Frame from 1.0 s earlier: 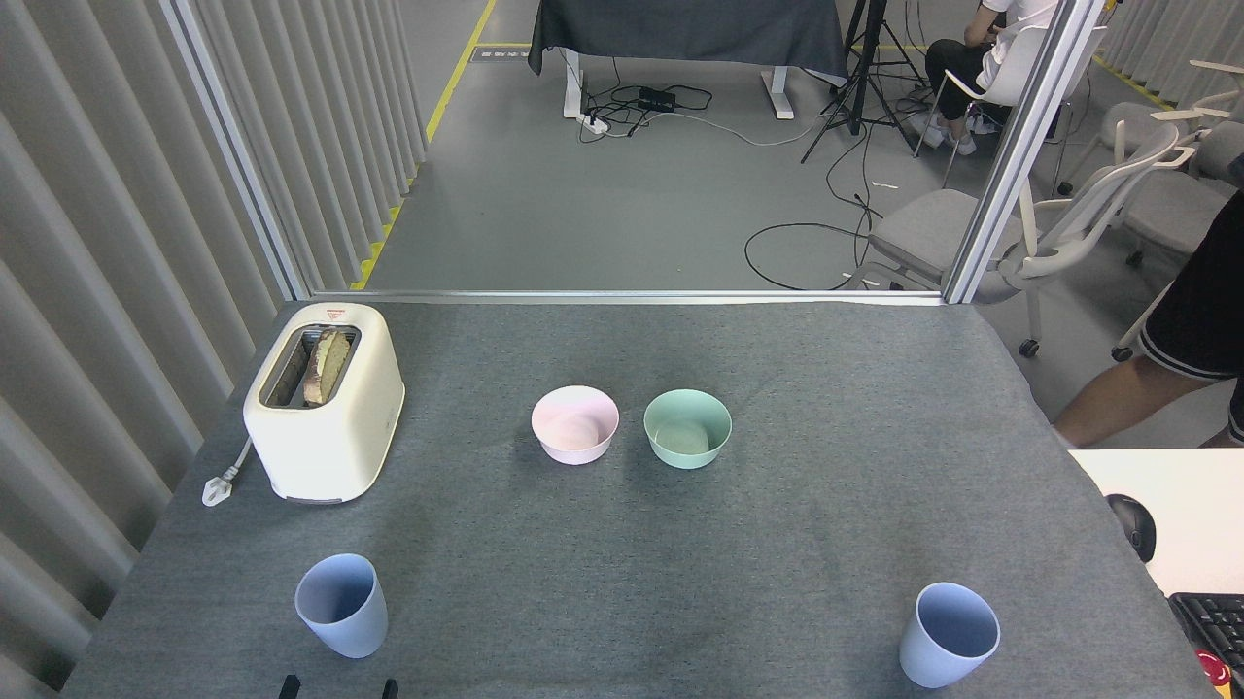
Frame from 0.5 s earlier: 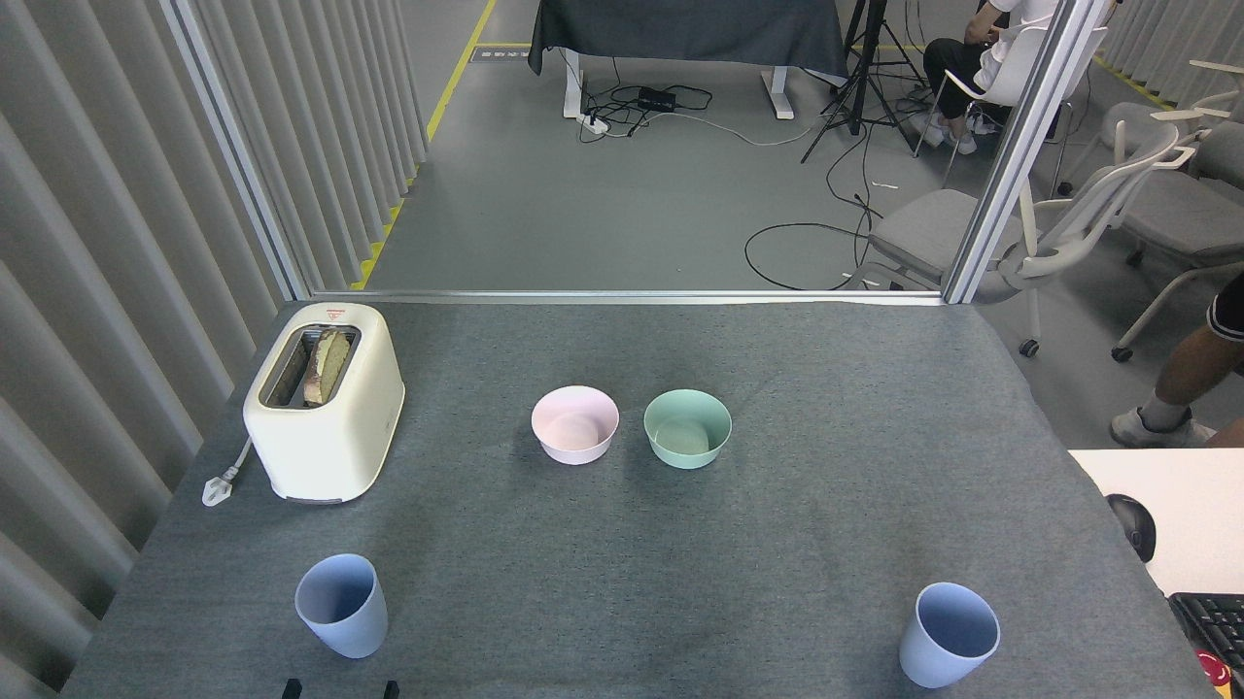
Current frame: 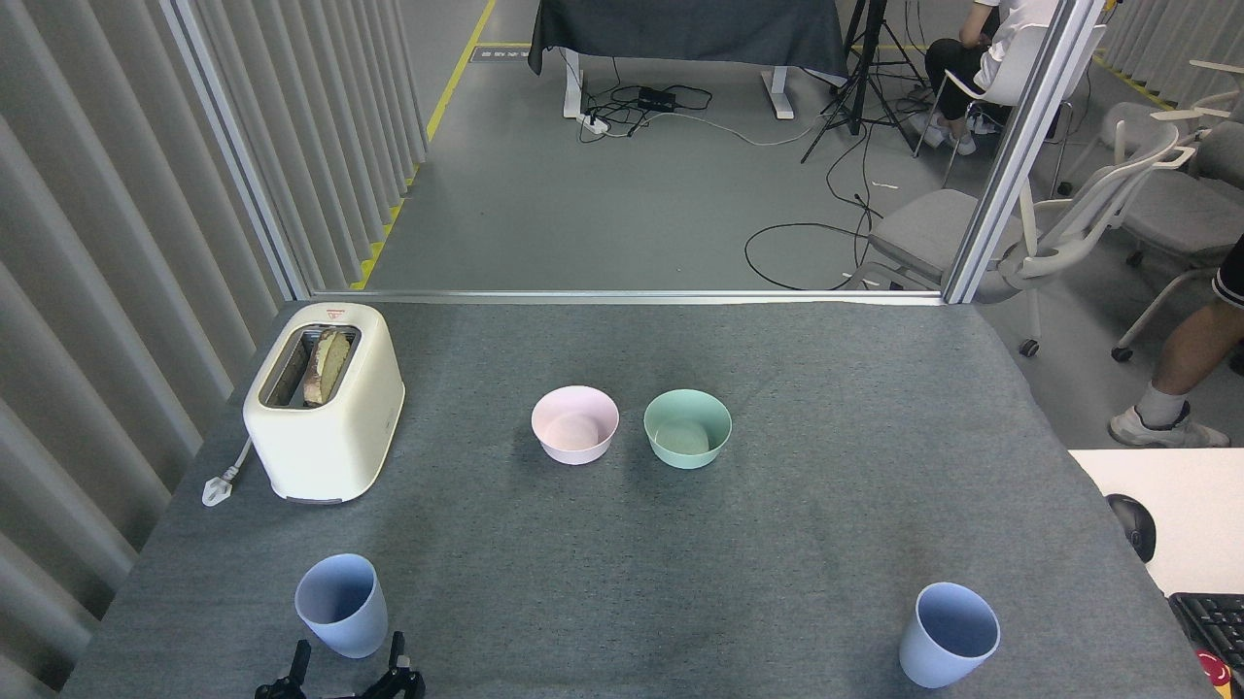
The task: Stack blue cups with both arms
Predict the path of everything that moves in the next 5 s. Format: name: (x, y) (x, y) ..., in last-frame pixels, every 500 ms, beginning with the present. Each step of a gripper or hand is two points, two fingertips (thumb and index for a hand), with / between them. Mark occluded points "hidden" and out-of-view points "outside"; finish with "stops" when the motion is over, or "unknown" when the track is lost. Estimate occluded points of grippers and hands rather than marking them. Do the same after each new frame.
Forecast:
blue cup: (342, 604) (345, 600) (382, 595) (532, 597) (596, 601) stops
grey office chair: (1020, 229) (1020, 229) (1020, 229) (1020, 229) (1020, 229) (1028, 232) (1058, 230) (1061, 232) (1052, 231) (985, 210) (871, 194)
hand on the left: outside outside outside outside (1199, 118)/(1190, 132) (1174, 126)/(1163, 146) (1199, 120)/(1189, 140) (1206, 134)/(1193, 153) (1201, 118)/(1188, 135) (1130, 79)/(1117, 91) (1005, 64)/(991, 80)
hand on the right: outside outside outside (1223, 219)/(1230, 237) outside outside outside outside (1186, 155)/(1182, 183) (1103, 120)/(1103, 145) (985, 101)/(982, 130)
robot's left gripper: (322, 644)/(408, 638) (328, 605)/(409, 596) (347, 575)/(407, 570) (575, 581)/(627, 601) (587, 584)/(649, 612) (576, 600)/(648, 633) (537, 633)/(610, 666) (384, 686)/(469, 697) (330, 696)/(418, 697) stops
robot's right gripper: outside outside outside outside outside outside outside outside (966, 680)/(881, 681) (970, 652)/(886, 651) (978, 640)/(894, 639)

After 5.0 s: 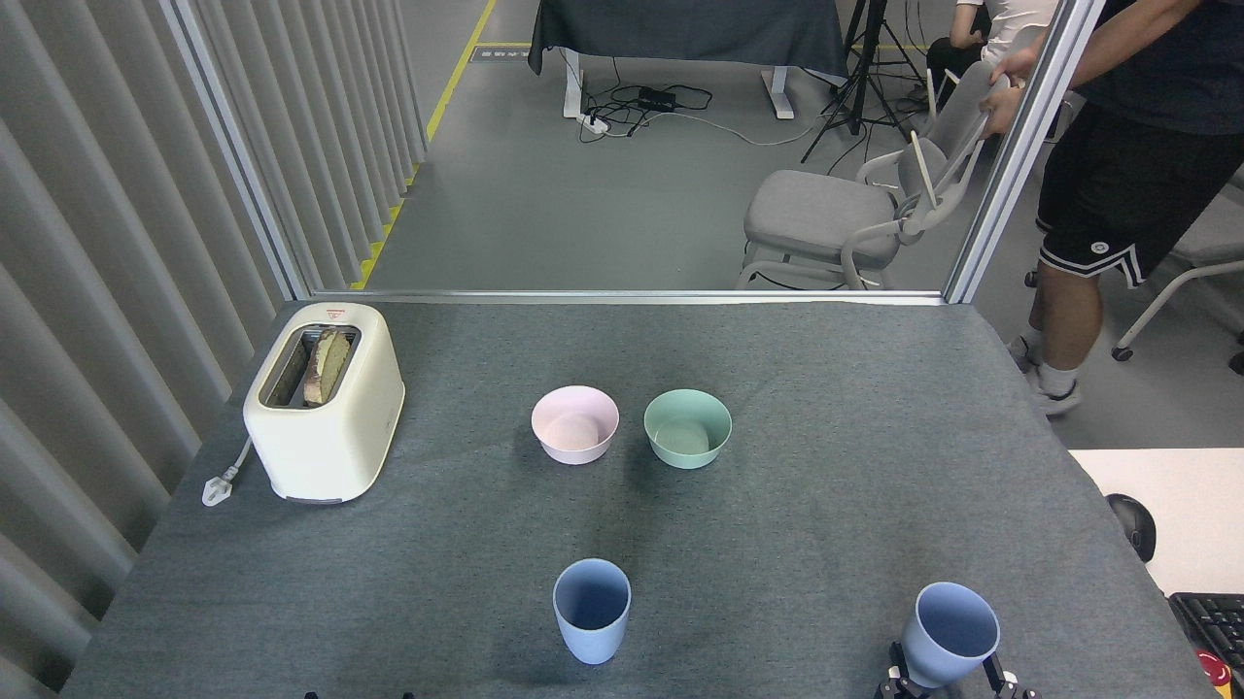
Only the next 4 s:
blue cup: (949, 635) (951, 625) (947, 579) (661, 489) (606, 533) (596, 550) (589, 561) (589, 583) (589, 584)
grey office chair: (871, 194) (794, 206) (673, 210) (659, 210) stops
hand on the left: (1005, 64)/(991, 80) (889, 78)/(876, 93) (777, 70)/(766, 87) (907, 119)/(895, 135) (919, 115)/(907, 130) outside outside outside outside
hand on the right: (985, 101)/(982, 130) (901, 126)/(905, 153) (787, 111)/(787, 136) (943, 211)/(949, 229) (1077, 178)/(1071, 205) (1060, 140)/(1057, 161) (992, 153)/(990, 178) (1054, 258)/(1032, 291) (1092, 259)/(1058, 281)
robot's left gripper: (331, 697)/outside (331, 697)/outside (335, 697)/outside (352, 691)/(437, 696) (349, 688)/(435, 692) (347, 688)/(432, 691) (347, 688)/(432, 691) (346, 688)/(432, 690) (346, 678)/(432, 681)
robot's right gripper: (978, 640)/(894, 639) (976, 606)/(899, 606) (957, 563)/(902, 562) (675, 452)/(622, 469) (614, 494)/(558, 518) (605, 517)/(550, 542) (607, 526)/(537, 560) (631, 483)/(545, 516) (982, 614)/(892, 610)

